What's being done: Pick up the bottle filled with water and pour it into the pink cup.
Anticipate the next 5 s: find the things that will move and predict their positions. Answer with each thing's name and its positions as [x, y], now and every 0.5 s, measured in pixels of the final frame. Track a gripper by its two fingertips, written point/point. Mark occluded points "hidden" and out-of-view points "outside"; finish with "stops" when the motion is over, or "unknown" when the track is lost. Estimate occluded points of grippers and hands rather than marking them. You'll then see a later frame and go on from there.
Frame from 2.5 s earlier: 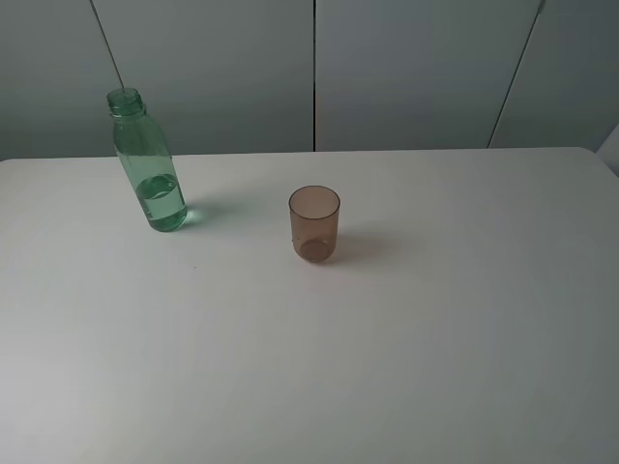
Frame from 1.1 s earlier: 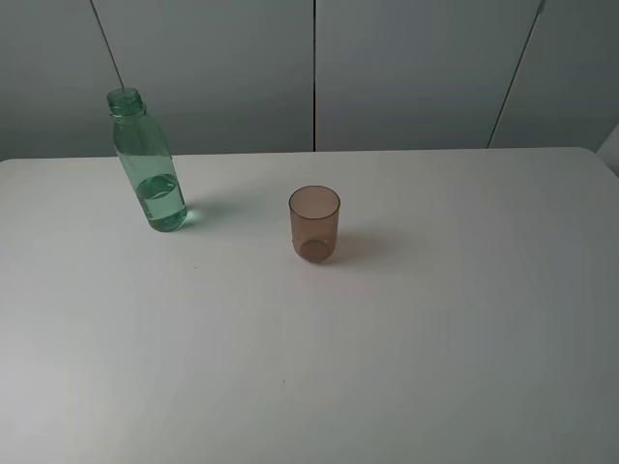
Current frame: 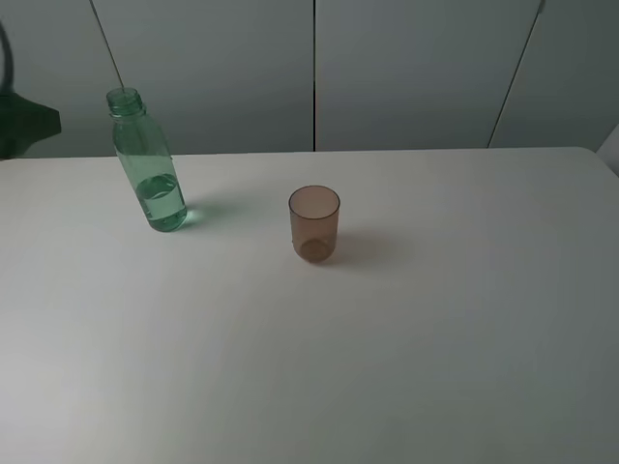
green transparent bottle: [147, 162] [147, 162] [147, 162] [147, 162] [147, 162] [148, 162] [148, 161] [149, 161] [150, 160] [160, 157] [180, 121]
black robot gripper: [60, 121]/[5, 104] [102, 149]/[45, 128] [133, 175]/[73, 157] [155, 199]/[95, 182] [162, 196]/[105, 179] [175, 185]/[118, 169] [184, 184]/[129, 170] [189, 177]/[134, 165] [191, 183]/[137, 171] [192, 179]/[143, 168] [210, 145]/[161, 131]

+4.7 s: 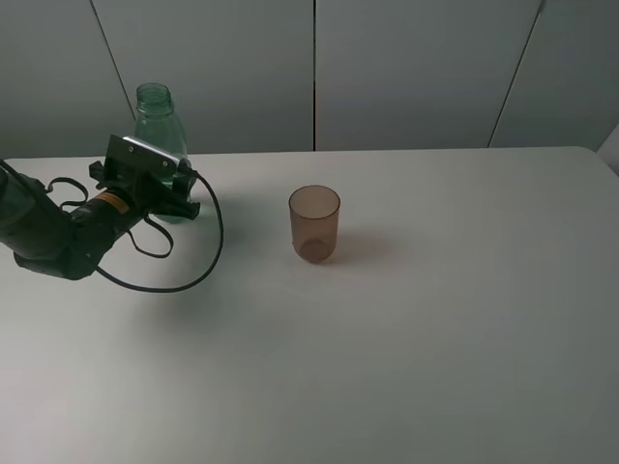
green transparent bottle: [164, 156] [200, 91] [239, 50] [259, 52] [272, 66] [292, 92] [296, 107] [296, 118] [295, 130] stops
black robot gripper: [192, 177]/[145, 167] [230, 119]/[181, 99] [264, 86]/[226, 52] [282, 89]/[242, 42] [289, 96]/[255, 45] [297, 116]/[290, 64] [298, 126]/[300, 76] [297, 133]/[303, 85] [295, 140]/[305, 94] stops

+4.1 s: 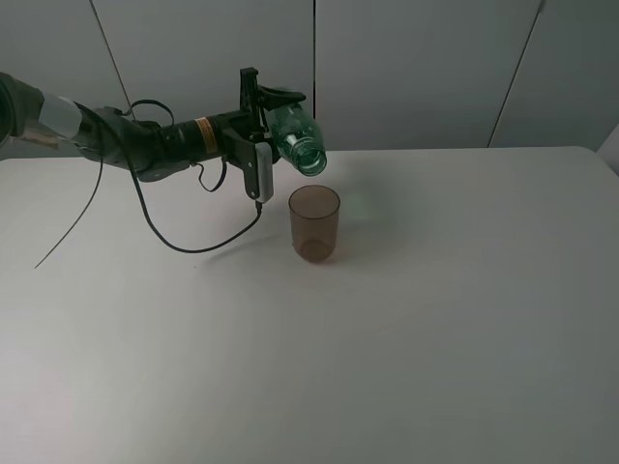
green transparent bottle: [295, 132] [294, 129] [292, 126] [291, 123] [292, 125] [292, 128] [293, 129] [295, 128] [303, 118] stops
black robot gripper: [295, 141]/[306, 97] [294, 138]/[305, 93] [292, 135]/[305, 90] [291, 132]/[305, 88] [292, 131]/[306, 91] [292, 129]/[308, 94] [293, 128]/[309, 95] [296, 126]/[312, 93] [306, 116]/[322, 83] [303, 118]/[321, 88] [309, 114]/[324, 86]

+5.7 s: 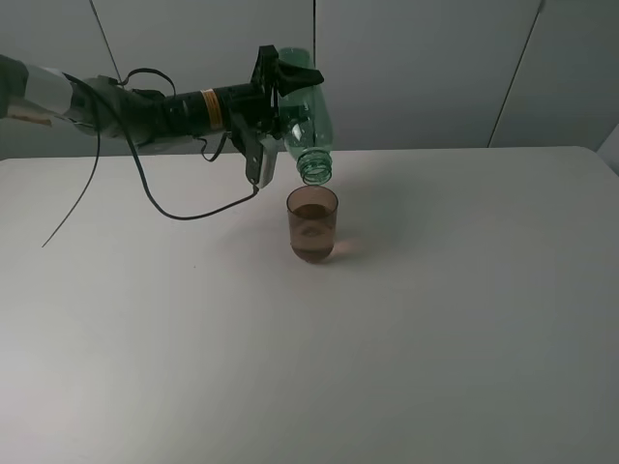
green transparent bottle: [305, 114] [260, 85] [159, 83] [123, 129] [134, 153] [139, 158] [136, 161] stops
black robot gripper: [309, 113]/[324, 77] [274, 114]/[245, 72] [195, 110]/[143, 100] [163, 152]/[108, 145] [170, 175]/[119, 168] [173, 177]/[123, 171] [175, 182]/[118, 175] [176, 189]/[114, 180] [177, 203]/[111, 187] [161, 207]/[96, 185] [106, 185]/[42, 159]

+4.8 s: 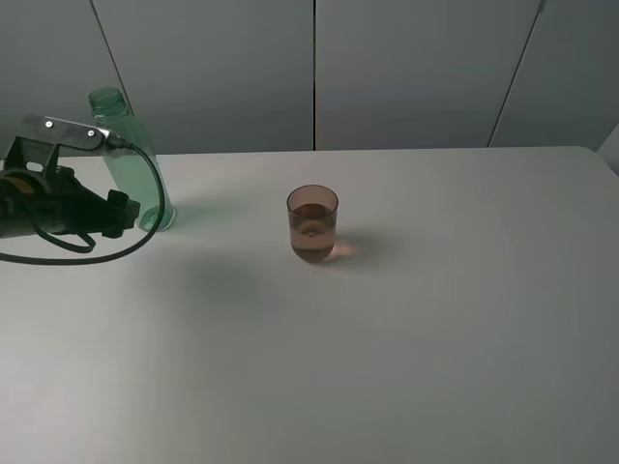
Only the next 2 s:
black robot gripper: [135, 205]/[70, 176] [65, 157]/[4, 135] outside outside outside

